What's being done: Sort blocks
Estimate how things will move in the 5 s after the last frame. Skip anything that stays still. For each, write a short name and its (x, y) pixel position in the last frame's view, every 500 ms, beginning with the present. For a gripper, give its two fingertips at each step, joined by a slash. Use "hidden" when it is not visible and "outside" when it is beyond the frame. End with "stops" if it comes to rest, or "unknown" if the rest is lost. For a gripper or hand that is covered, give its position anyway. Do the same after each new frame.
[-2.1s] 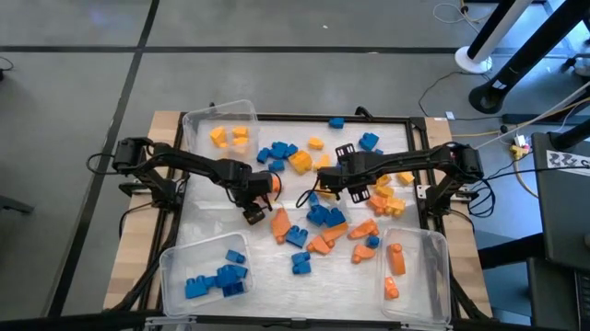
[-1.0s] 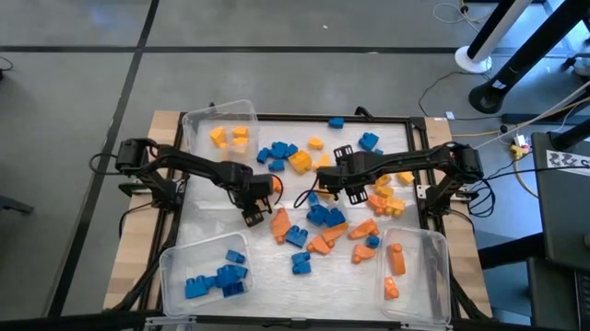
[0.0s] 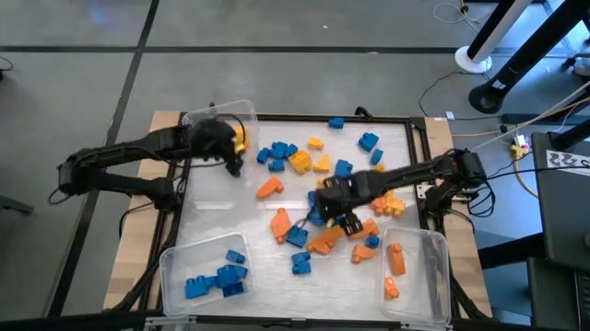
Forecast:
small orange block: (319, 246) (319, 246) (319, 246) hidden hidden hidden hidden (319, 244) (341, 249) (381, 255) (403, 262)
robot's left gripper: (240, 145)/(244, 150) (228, 128)/(235, 134) (227, 129)/(237, 137) stops
robot's right gripper: (338, 219)/(331, 203) (337, 246)/(329, 229) (325, 262)/(322, 244) (319, 256)/(324, 239) (319, 258)/(325, 243) (318, 254)/(323, 240) (318, 246)/(321, 241) (319, 249)/(321, 243) (350, 250)/(349, 244) (391, 259)/(389, 252) (412, 271)/(412, 264)

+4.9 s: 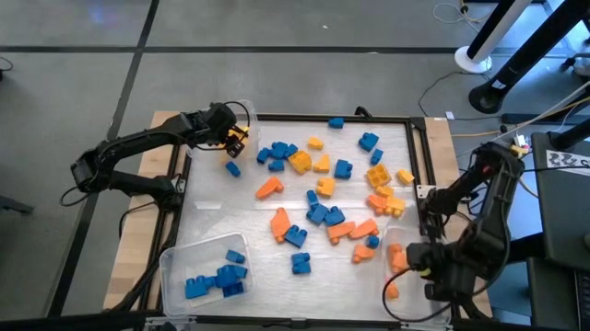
robot's left gripper: (227, 130)/(236, 139) (227, 130)/(236, 139) (231, 132)/(239, 142) (239, 130)/(246, 142) (253, 173)/(255, 185) (257, 192)/(260, 203) (261, 188)/(264, 199) (262, 189)/(265, 200) (263, 192)/(264, 197) (264, 189)/(266, 194) (273, 188)/(274, 194)
robot's right gripper: (411, 269)/(411, 263) (412, 276)/(412, 268) (412, 279)/(413, 263) (407, 276)/(409, 260) (401, 273)/(403, 257) (401, 273)/(403, 257) (401, 273)/(403, 257) (398, 270)/(400, 254) (386, 271)/(387, 254) (362, 243)/(366, 227) (329, 221)/(331, 205)

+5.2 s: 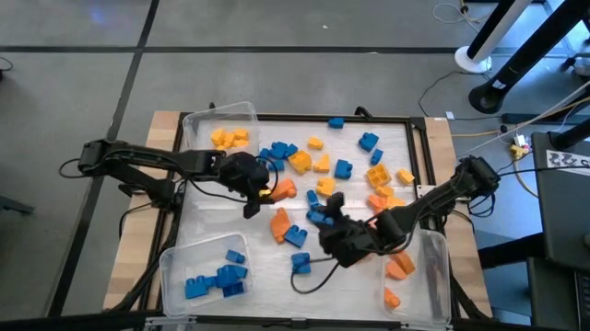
long sloped orange block: (281, 191) (279, 196) (279, 197) (277, 200) (276, 204) (289, 215) (318, 234) (346, 254) (372, 267) (397, 278) (404, 281)
robot's left gripper: (274, 196)/(274, 202) (272, 203)/(272, 208) (272, 203)/(272, 208) (272, 203)/(272, 209) (270, 211)/(268, 217) (267, 215)/(265, 221) (263, 210)/(262, 215) stops
robot's right gripper: (315, 222)/(314, 209) (294, 209)/(290, 201) (289, 197)/(284, 187) (285, 199)/(281, 193) (284, 204)/(281, 197) (287, 215)/(284, 208) (297, 230)/(294, 223) (341, 252)/(338, 242) (397, 283)/(395, 272) (416, 286)/(417, 274) (414, 285)/(416, 271)

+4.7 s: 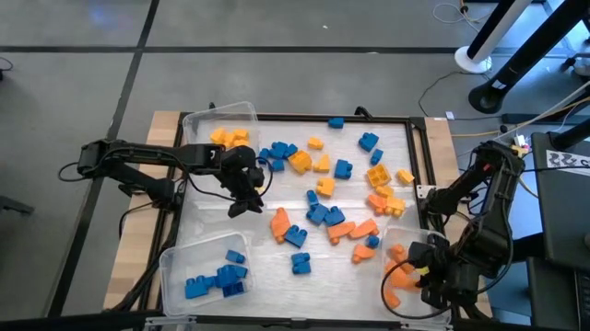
robot's right gripper: (415, 286)/(417, 273) (410, 280)/(412, 267) (389, 246)/(390, 235) (358, 193)/(361, 182) (346, 178)/(347, 168) (346, 180)/(346, 171) (347, 177)/(348, 168) (349, 183)/(350, 175) (338, 179)/(339, 171) stops

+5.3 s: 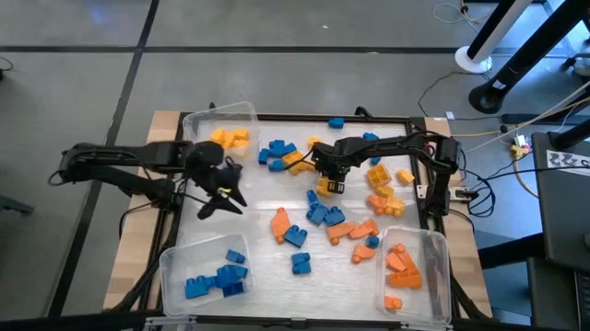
square blue block: hidden hidden (278, 178) (278, 175) (279, 168) (279, 165) (279, 165) (279, 165) (274, 163) (263, 160) (242, 192)
robot's left gripper: (246, 207)/(242, 213) (234, 194)/(231, 200) (235, 194)/(233, 201) (257, 199)/(254, 206) (274, 187)/(273, 194) (277, 174)/(277, 182) (276, 168)/(277, 176) (282, 173)/(283, 180) (282, 175)/(282, 176) (270, 169)/(270, 169) (243, 198)/(243, 198)
robot's right gripper: (334, 176)/(335, 170) (325, 169)/(326, 164) (288, 184)/(288, 177) (282, 187)/(282, 179) (283, 179)/(284, 172) (283, 177)/(284, 170) (283, 177)/(284, 170) (283, 178)/(285, 170) (283, 178)/(284, 168) (284, 179)/(286, 163) (302, 156)/(304, 142)

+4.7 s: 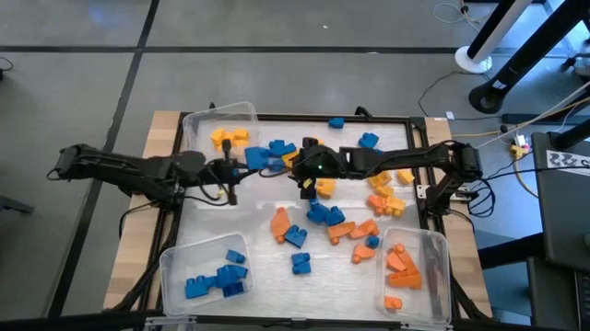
square blue block: (258, 158) (231, 214) (218, 246) (229, 258) (228, 256) (226, 257) (221, 266) (206, 268) stops
robot's left gripper: (260, 170)/(260, 170) (227, 227)/(227, 228) (211, 257)/(209, 258) (221, 267)/(213, 273) (223, 266)/(210, 275) (217, 261)/(209, 271) (217, 262)/(208, 273) (215, 259)/(206, 270) stops
robot's right gripper: (289, 175)/(290, 160) (306, 144)/(309, 132) (321, 125)/(325, 116) (324, 134)/(325, 124) (337, 131)/(338, 120) (336, 131)/(338, 121) (336, 131)/(337, 121) (337, 128)/(338, 118) (336, 127)/(339, 118) (337, 135)/(340, 126) (336, 137)/(337, 131)

